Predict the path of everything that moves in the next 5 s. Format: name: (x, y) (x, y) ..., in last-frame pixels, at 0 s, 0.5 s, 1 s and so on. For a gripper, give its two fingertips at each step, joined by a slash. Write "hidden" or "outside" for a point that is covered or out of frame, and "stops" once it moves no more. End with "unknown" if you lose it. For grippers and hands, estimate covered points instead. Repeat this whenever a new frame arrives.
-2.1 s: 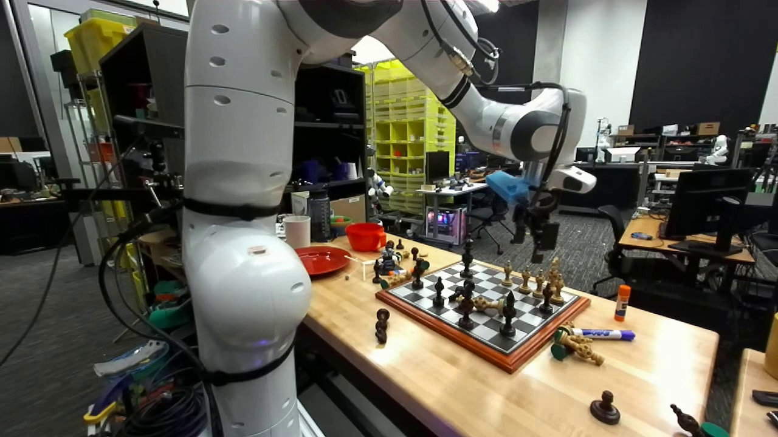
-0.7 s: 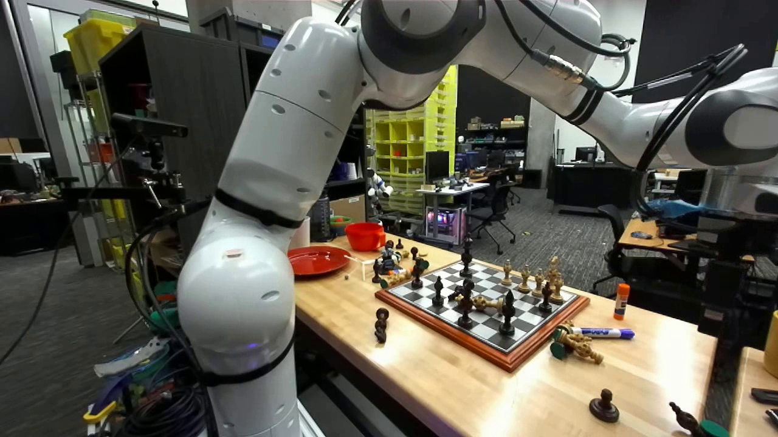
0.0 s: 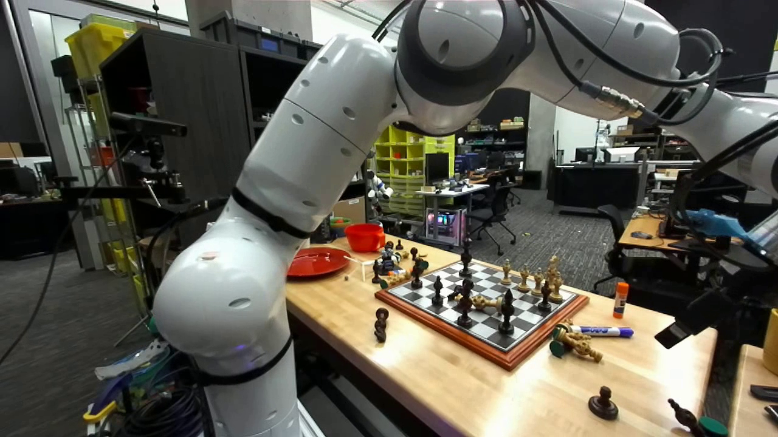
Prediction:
gripper: (659, 343)/(676, 332) (657, 336)/(675, 327) (652, 328)/(667, 318) (654, 333)/(671, 324) (670, 369)/(691, 360) (677, 391)/(700, 383) (677, 407)/(697, 392) (671, 420)/(688, 398) (652, 414)/(665, 392) (640, 409)/(645, 400) (643, 402)/(643, 401)

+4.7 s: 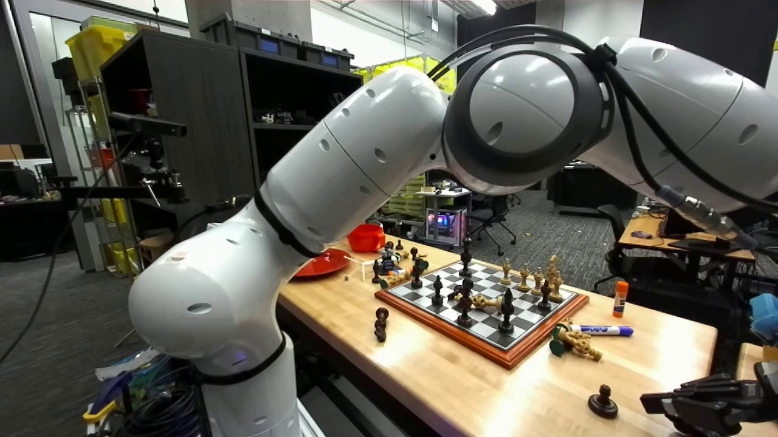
black chess bishop: (686, 421) (686, 422) (686, 423) (686, 424) (686, 424) (686, 423) (689, 419) (699, 414) (673, 381) (618, 344) (577, 332)
gripper: (640, 406)/(641, 403) (645, 396)/(645, 396) (652, 403)/(654, 388) (669, 412)/(671, 381) (679, 427)/(681, 393) (673, 429)/(675, 405) (672, 420)/(673, 410) (678, 414)/(678, 405) (664, 389)/(660, 378) (590, 337)/(583, 328) (548, 341)/(539, 333)

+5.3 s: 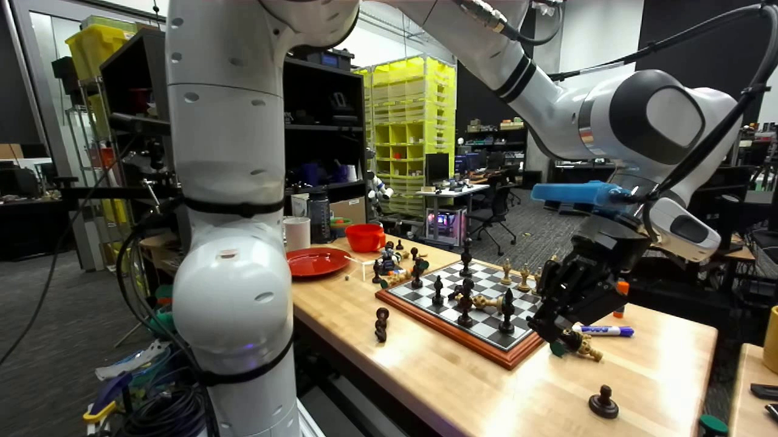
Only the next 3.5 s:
black chess bishop: (559, 331) (551, 314) (496, 272) (469, 271) (467, 270) (467, 269) (464, 276) (459, 290)
gripper: (542, 341)/(533, 333) (540, 328)/(530, 321) (491, 281)/(481, 278) (466, 279)/(456, 279) (465, 279)/(455, 278) (467, 274)/(458, 274) (468, 277)/(458, 277) (487, 276)/(462, 275)

